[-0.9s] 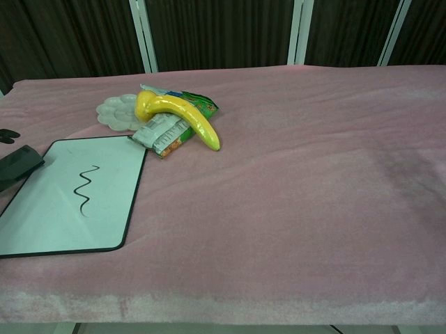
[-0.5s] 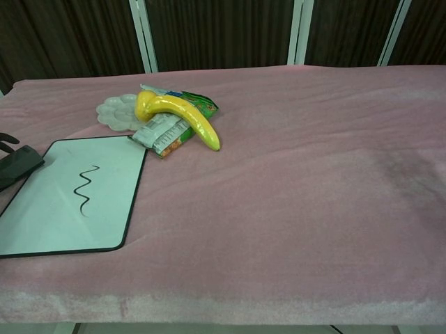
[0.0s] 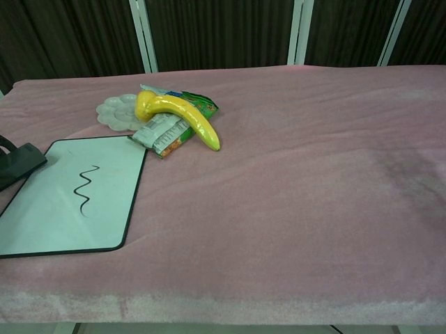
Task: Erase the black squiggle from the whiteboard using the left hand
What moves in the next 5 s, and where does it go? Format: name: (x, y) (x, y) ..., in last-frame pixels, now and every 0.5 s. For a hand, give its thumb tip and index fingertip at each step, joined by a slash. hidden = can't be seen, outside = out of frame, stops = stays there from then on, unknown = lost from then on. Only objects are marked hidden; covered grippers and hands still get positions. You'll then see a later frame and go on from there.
black whiteboard eraser: (14, 169) (49, 169) (66, 177) (66, 169) (73, 170) (76, 187) (67, 209) (32, 183) (8, 169) (0, 170) (0, 171)
left robot hand: (0, 185)/(7, 156) (28, 186)/(33, 163) (52, 195)/(46, 168) (58, 185)/(47, 159) (65, 187)/(55, 161) (61, 205)/(56, 178) (48, 229)/(40, 201) (15, 202)/(12, 173) (0, 182)/(0, 151) (0, 177)/(0, 147) outside

